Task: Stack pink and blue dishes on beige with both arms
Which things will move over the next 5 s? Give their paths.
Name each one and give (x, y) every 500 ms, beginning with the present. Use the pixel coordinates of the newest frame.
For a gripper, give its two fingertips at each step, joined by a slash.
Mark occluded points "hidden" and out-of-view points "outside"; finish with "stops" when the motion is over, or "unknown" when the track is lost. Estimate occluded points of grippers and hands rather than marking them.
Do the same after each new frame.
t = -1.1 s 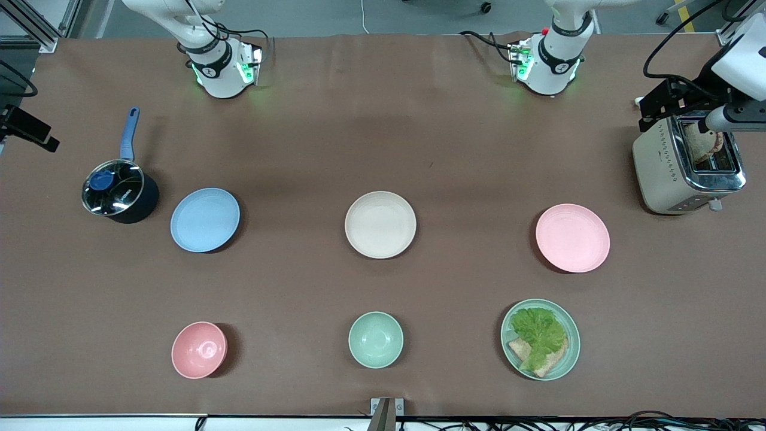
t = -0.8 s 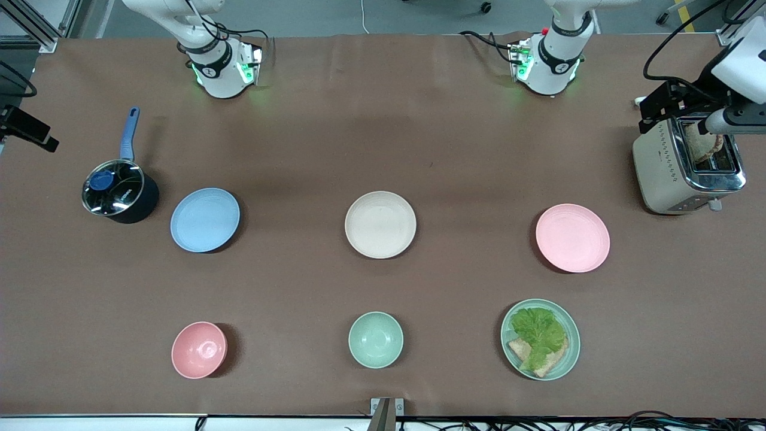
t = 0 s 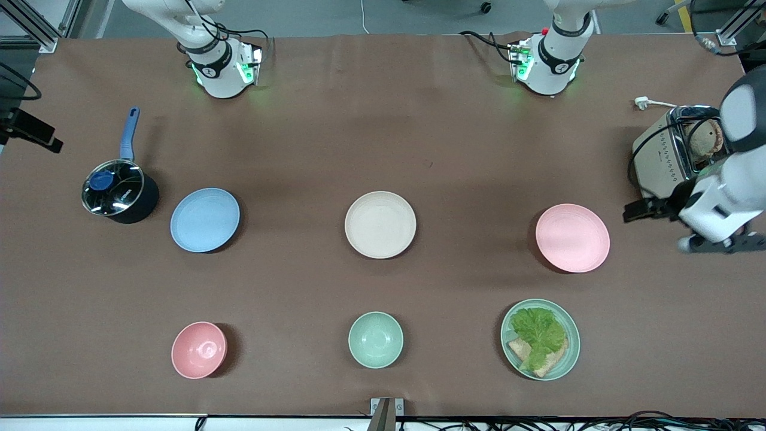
pink plate: (572, 237) (572, 237) (572, 237) (572, 237) (569, 238) (541, 246) (455, 232) (402, 225) (384, 224) stops
blue plate: (205, 219) (205, 219) (205, 219) (205, 219) (206, 219) (212, 218) (191, 224) (206, 233) (248, 241) (299, 236) (354, 224)
robot's left gripper: (627, 218)/(669, 216) (591, 240)/(625, 243) (595, 240)/(621, 246) (597, 241)/(617, 247) (604, 245)/(606, 246) (576, 253)/(578, 253) (488, 231)/(490, 231) (429, 218)/(431, 218) (416, 218)/(422, 218) (461, 236)/(493, 231) (581, 222)/(629, 216)
robot's right gripper: (10, 141)/(59, 148) (97, 203)/(133, 205) (124, 232)/(152, 228) (157, 238)/(178, 229) (174, 231)/(187, 225) (183, 226)/(184, 225) (163, 228)/(163, 227) (165, 230)/(166, 230) (215, 237)/(216, 237) (254, 231)/(255, 232) (318, 217)/(320, 217)

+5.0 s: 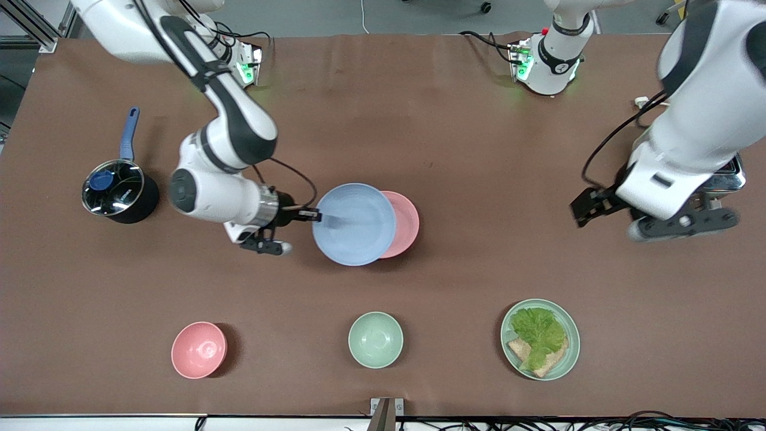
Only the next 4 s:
blue plate: (354, 224) (370, 224) (381, 224) stops
robot's left gripper: (581, 222)/(629, 216) (633, 163)/(690, 160) (653, 142)/(708, 140) (643, 141)/(697, 140) stops
robot's right gripper: (318, 217)/(320, 217) (345, 215)/(346, 215) (349, 214)/(350, 215) (343, 213)/(354, 215) (296, 224)/(325, 227) (133, 215)/(170, 226) (7, 158)/(52, 173) outside/(37, 158) (2, 150)/(49, 162)

